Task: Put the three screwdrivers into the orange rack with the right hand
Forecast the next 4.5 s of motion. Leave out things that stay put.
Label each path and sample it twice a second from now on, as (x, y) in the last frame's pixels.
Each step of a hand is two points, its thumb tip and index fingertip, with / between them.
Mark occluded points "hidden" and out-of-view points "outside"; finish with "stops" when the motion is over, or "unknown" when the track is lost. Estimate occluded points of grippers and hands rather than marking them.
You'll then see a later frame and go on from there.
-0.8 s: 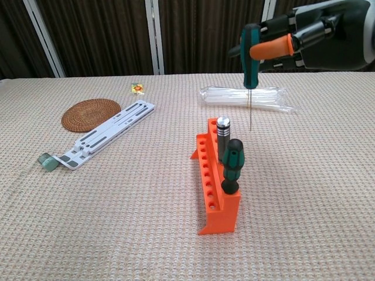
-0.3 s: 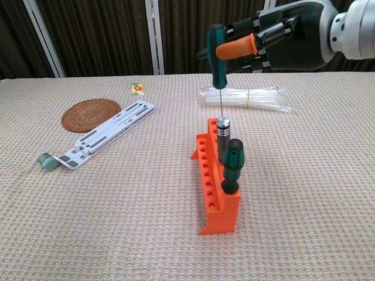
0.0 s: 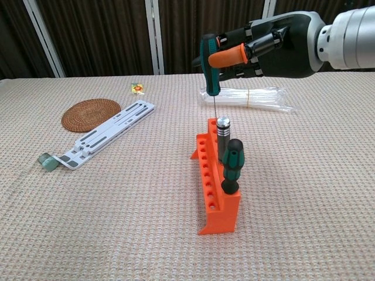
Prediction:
teal and black screwdriver: (212, 73) (210, 80) (213, 84) (216, 95) (217, 110) (220, 120) (221, 122) stops
right robot hand: (210, 60)/(207, 44) (208, 68)/(205, 53) (210, 72)/(207, 57) (214, 85)/(211, 69) (216, 101)/(212, 84) (217, 113)/(214, 93) (216, 113)/(207, 94) (218, 106)/(203, 84) (268, 58)/(251, 33) (373, 77)/(351, 37)

